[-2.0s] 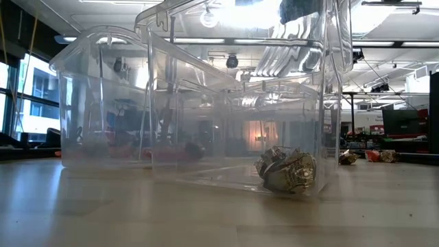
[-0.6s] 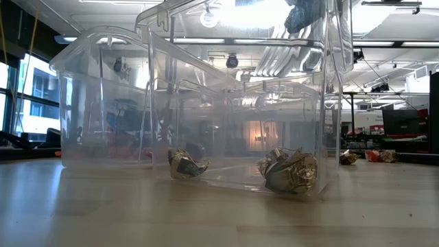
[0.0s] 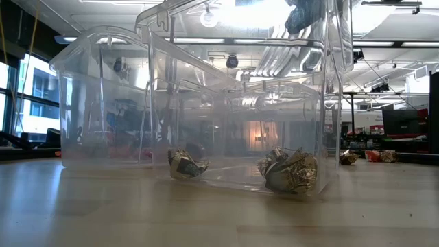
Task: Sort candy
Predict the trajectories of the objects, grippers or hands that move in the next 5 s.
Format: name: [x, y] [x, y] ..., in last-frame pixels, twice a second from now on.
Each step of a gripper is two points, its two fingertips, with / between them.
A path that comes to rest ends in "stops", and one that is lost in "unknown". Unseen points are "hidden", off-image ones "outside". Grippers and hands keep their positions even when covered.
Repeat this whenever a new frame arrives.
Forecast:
robot's left gripper: outside outside outside [277, 30]/[278, 14] [196, 23]/[194, 4] [152, 16]/outside [149, 10]/outside [154, 5]/outside [154, 11]/outside [156, 10]/outside [156, 3]/outside
robot's right gripper: [288, 27]/[291, 32] [288, 27]/[291, 32] [284, 20]/[288, 25] outside [333, 64]/[346, 64] [351, 121]/[359, 121] [337, 142]/[343, 143] [340, 135]/[343, 140] [347, 132]/[352, 135] [340, 139]/[348, 140] [332, 155]/[342, 155]

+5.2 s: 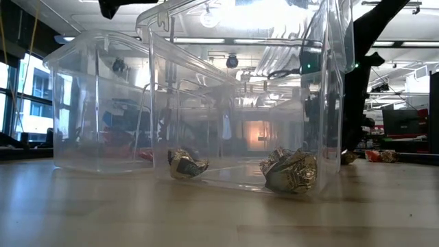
gold-wrapped candy: [348, 158] [353, 153] [349, 111] [293, 26] [288, 81] [283, 158] stops
robot's right gripper: [328, 162]/[339, 160] [355, 161]/[358, 159] [349, 113]/[349, 114] [291, 15]/[291, 18] [296, 13]/[295, 33] [313, 62]/[327, 63] [324, 90]/[339, 89] [313, 140]/[327, 138] [326, 148]/[339, 146] [321, 158]/[333, 157] [326, 131]/[327, 131]

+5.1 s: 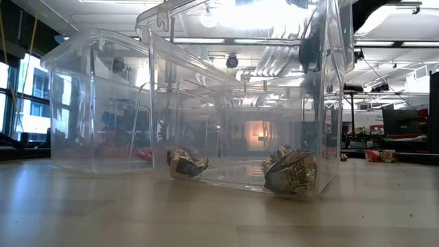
gold-wrapped candy: [309, 96] [281, 45] [265, 91] [250, 137] [240, 165] [240, 165] [240, 165] [240, 165] [239, 165] [236, 165] [235, 165]
gold-wrapped candy: [342, 156] [342, 156] [342, 156] [342, 156] [342, 156] [342, 156] [340, 148] [329, 111] [285, 41] [256, 161] [249, 163]
robot's right gripper: [323, 116]/[323, 116] [273, 42]/[273, 43] [244, 19]/[244, 19] [274, 19]/[278, 45] [318, 81]/[333, 83] [333, 144]/[351, 147] [337, 165]/[352, 165] [324, 101]/[324, 101] [281, 3]/[281, 6] [277, 16]/[281, 35] [362, 98]/[376, 96]

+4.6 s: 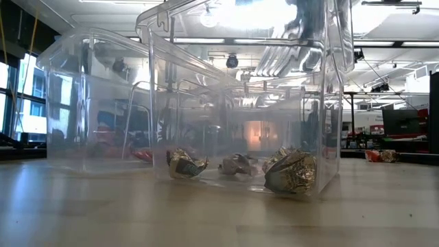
gold-wrapped candy: [389, 156] [389, 156] [389, 156] [369, 134] [328, 69] [292, 94] [284, 156] stops
robot's right gripper: [291, 36]/[299, 46] [374, 115]/[389, 111] [374, 154]/[393, 153] [378, 163]/[380, 163] [319, 64]/[319, 64] [282, 28]/[282, 29] [274, 18]/[281, 43] outside outside outside outside

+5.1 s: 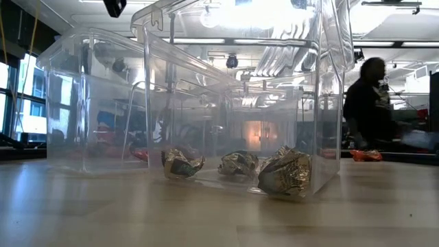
clear plastic bin: [244, 96] [244, 96] [244, 96] [244, 96] [244, 96] [257, 97] [332, 103] stops
clear plastic bin: [130, 106] [130, 106] [130, 106] [130, 106] [130, 106] [132, 104] [141, 96] stops
gold-wrapped candy: [285, 174] [285, 174] [285, 174] [285, 174] [285, 174] [302, 175] [421, 180] stops
gold-wrapped candy: [182, 164] [182, 164] [182, 164] [182, 164] [182, 164] [190, 165] [256, 172] stops
gold-wrapped candy: [281, 160] [281, 160] [281, 160] [281, 160] [281, 160] [292, 162] [369, 170] stops
gold-wrapped candy: [237, 164] [237, 164] [237, 164] [237, 164] [238, 165] [247, 167] [311, 169] stops
gold-wrapped candy: [246, 162] [246, 162] [246, 162] [246, 162] [248, 162] [257, 161] [294, 161] stops
gold-wrapped candy: [287, 156] [287, 156] [287, 156] [287, 156] [287, 156] [295, 157] [348, 158] stops
gold-wrapped candy: hidden hidden hidden [256, 15] [237, 89] [225, 164] [276, 166] stops
red-wrapped candy: [147, 154] [147, 154] [147, 154] [147, 154] [147, 154] [151, 154] [171, 155] [167, 156] stops
robot's left gripper: outside outside outside outside [100, 60]/[101, 53] [57, 107]/[57, 107] [87, 74]/[87, 74] [106, 86]/[106, 86] [111, 124]/[106, 129] [115, 148]/[109, 153] [111, 135]/[111, 135]
robot's right gripper: outside outside [380, 13]/[380, 13] [249, 5]/[253, 16] outside/[255, 22] [254, 7]/[258, 20] [254, 10]/[256, 20] [248, 18]/[251, 27] [247, 19]/[250, 27] [237, 9]/[241, 19] [234, 9]/[238, 19]

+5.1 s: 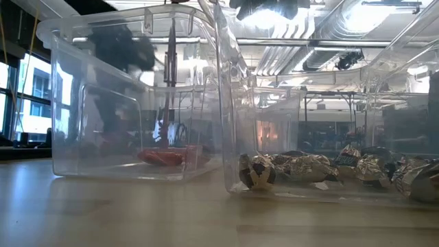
red-wrapped candy: [115, 145] [123, 91] [130, 37] [112, 156] stops
robot's left gripper: [110, 124]/[110, 125] [98, 32]/[98, 32] [135, 38]/[127, 29] [83, 87]/[83, 89] [81, 119]/[84, 123] [94, 134]/[97, 139] [91, 139]/[91, 145] [76, 145]/[76, 145] [86, 116]/[86, 116] [82, 127]/[85, 131] [80, 144]/[83, 149]
robot's right gripper: [234, 9]/[238, 19] [234, 9]/[238, 19] [233, 12]/[237, 21] [235, 12]/[238, 22] [229, 11]/[232, 21] [227, 3]/[230, 13] [226, 3]/[230, 14] outside/[231, 10] outside/[231, 10] outside/[231, 10] outside/[232, 7]

